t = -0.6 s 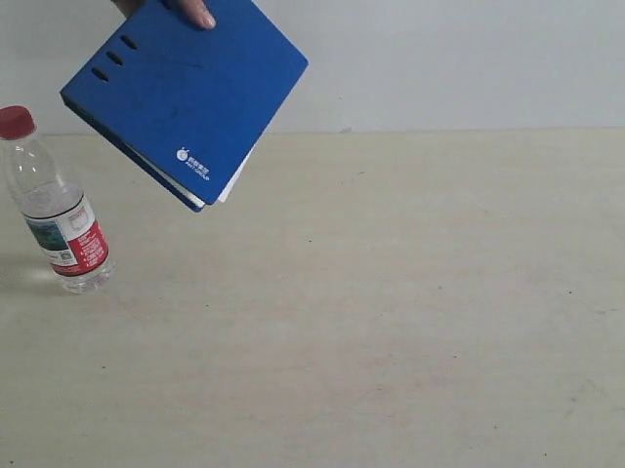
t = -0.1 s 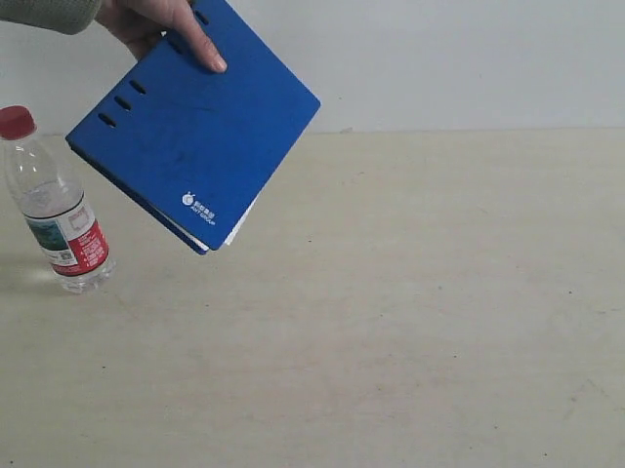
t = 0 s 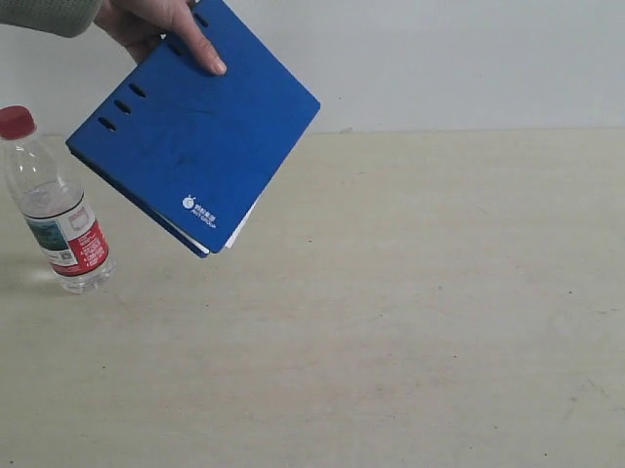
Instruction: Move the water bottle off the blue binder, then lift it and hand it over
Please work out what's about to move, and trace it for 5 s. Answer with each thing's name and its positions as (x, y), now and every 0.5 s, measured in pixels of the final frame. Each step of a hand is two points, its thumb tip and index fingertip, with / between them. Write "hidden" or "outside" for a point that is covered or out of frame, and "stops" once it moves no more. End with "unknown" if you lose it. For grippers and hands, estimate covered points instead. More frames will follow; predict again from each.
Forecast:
blue binder: (195, 122) (189, 132) (185, 140) (185, 144) (186, 147) (185, 146) (186, 146) (186, 145) (201, 148) (220, 152) (252, 165)
human hand: (223, 72)/(184, 63) (214, 82)/(175, 75) (207, 90)/(168, 85) (208, 94)/(169, 88) (208, 97)/(169, 91) (207, 97)/(168, 91) (209, 96)/(170, 91) (207, 96)/(169, 90) (220, 101)/(183, 96) (237, 107)/(201, 104) (269, 114)/(230, 115)

